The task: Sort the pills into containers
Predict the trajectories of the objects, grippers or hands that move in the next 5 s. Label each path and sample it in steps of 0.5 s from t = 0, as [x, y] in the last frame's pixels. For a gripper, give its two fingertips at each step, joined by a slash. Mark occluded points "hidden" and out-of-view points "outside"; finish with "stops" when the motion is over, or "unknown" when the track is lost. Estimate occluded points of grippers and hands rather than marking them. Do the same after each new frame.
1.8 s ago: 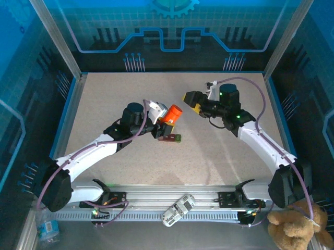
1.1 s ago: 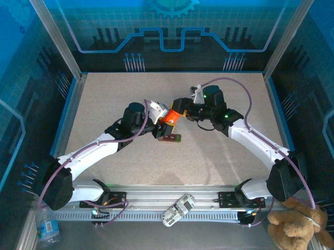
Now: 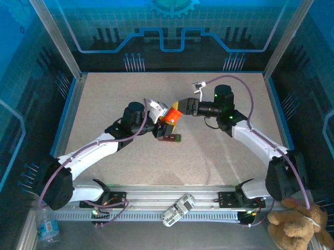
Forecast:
robot's right gripper: [174, 105]/[178, 106] [178, 104]/[187, 111] [173, 107]/[179, 112] [173, 108]/[176, 108] [174, 103]/[179, 104] [180, 97]/[189, 104] [170, 104]/[179, 110] [171, 105]/[177, 108] [176, 103]/[177, 103] [180, 96]/[187, 99] [175, 99]/[185, 106]

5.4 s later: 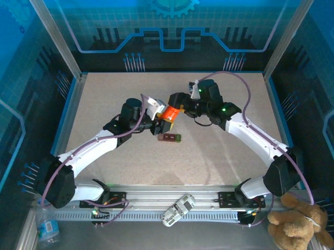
robot's right gripper: [169, 102]/[178, 107] [171, 105]/[176, 106] [175, 102]/[182, 101] [182, 98]/[192, 105] [171, 102]/[182, 109] [170, 104]/[176, 107] [176, 103]/[178, 103] [180, 96]/[186, 99] [173, 100]/[183, 107] [173, 104]/[179, 108] [174, 106]/[178, 105]

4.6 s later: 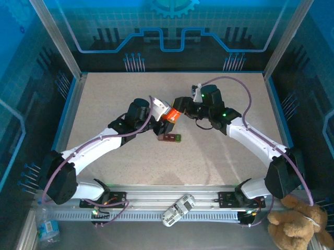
orange pill bottle: [171, 117] [172, 117] [172, 117] [172, 117] [171, 117] [171, 117] [170, 116] [169, 115] [165, 116] [162, 115] [161, 116]
orange bottle cap: [177, 108] [178, 108] [178, 108] [178, 108] [177, 108] [181, 107] [186, 106] [191, 104] hidden [202, 137] [202, 139]
robot's left gripper: [169, 117]/[175, 123] [173, 118]/[178, 124] [173, 118]/[178, 124] [170, 117]/[176, 123] [169, 116]/[175, 123] [169, 117]/[175, 124] [171, 117]/[177, 123] [172, 117]/[176, 122] [166, 116]/[171, 122] [163, 116]/[169, 121] [161, 117]/[167, 122]
robot's right gripper: [173, 104]/[179, 108] [174, 106]/[178, 104] [174, 105]/[178, 104] [184, 95]/[192, 99] [174, 103]/[184, 109] [172, 104]/[179, 108] [176, 103]/[180, 104] [184, 95]/[187, 95] [202, 121]/[208, 123] [202, 135]/[209, 136] [198, 132]/[215, 136]

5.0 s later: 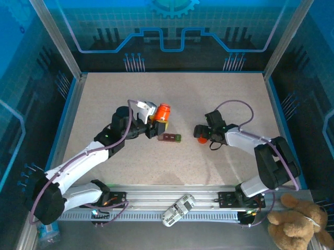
orange pill bottle: [161, 116] [156, 119] [152, 130] [150, 136] [151, 140] [153, 141] stops
robot's left gripper: [161, 117]/[167, 122] [157, 119]/[163, 124] [151, 131]/[158, 135] [148, 138]/[155, 142] [148, 142]/[156, 145] [150, 145]/[157, 147] stops
robot's right gripper: [198, 133]/[215, 136] [209, 119]/[226, 125] [187, 126]/[202, 126] [173, 130]/[188, 127] [172, 135]/[186, 131] [172, 136]/[187, 133] stops

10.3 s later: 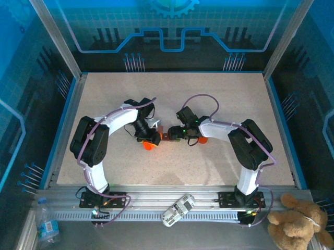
orange pill bottle: [153, 141] [153, 141] [154, 142] [154, 137] [155, 132] [154, 126] [156, 109] [159, 107] stops
robot's left gripper: [149, 145]/[157, 146] [149, 145]/[157, 146] [150, 145]/[158, 147] [150, 145]/[157, 146] [153, 142]/[159, 144] [154, 127]/[160, 131] [157, 110]/[163, 115] [162, 103]/[169, 111] stops
robot's right gripper: [172, 136]/[186, 135] [172, 136]/[186, 135] [172, 136]/[187, 135] [172, 136]/[186, 135] [172, 136]/[186, 135] [171, 129]/[185, 129] [187, 121]/[204, 121] [198, 136]/[211, 135] [197, 141]/[209, 139] stops

